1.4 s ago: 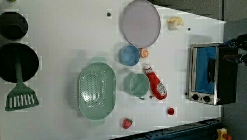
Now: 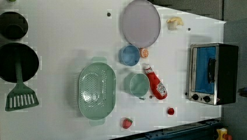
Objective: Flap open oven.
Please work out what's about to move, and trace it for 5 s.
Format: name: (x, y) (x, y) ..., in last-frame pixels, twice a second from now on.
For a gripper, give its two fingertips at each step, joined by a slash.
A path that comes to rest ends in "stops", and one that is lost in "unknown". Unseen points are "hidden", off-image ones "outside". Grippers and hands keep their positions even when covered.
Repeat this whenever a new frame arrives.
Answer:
blue oven door with black handle: (205, 70) (205, 70) (205, 70) (205, 70) (205, 70) (203, 70) (202, 70) (196, 70) (191, 70) (185, 69) (184, 69)
green mug: (137, 85) (137, 85) (137, 85) (137, 85) (137, 85) (137, 85) (137, 85) (138, 86) (139, 87) (141, 87) (142, 88)
robot gripper: (238, 91)/(239, 94) (237, 81)/(239, 84) (230, 72)/(232, 74) (216, 72)/(218, 73) (210, 72)/(213, 73) (206, 71)/(208, 72) (200, 69)/(203, 69) (192, 69)/(195, 70) (184, 69)/(187, 70) (176, 70)/(179, 70) (179, 63)/(182, 64)

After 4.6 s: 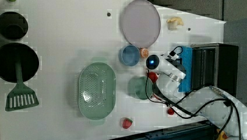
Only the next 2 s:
robot gripper: (175, 70)/(179, 70) (180, 60)/(183, 62) (185, 50)/(188, 53) (198, 56)/(201, 58) (207, 61)/(209, 63)

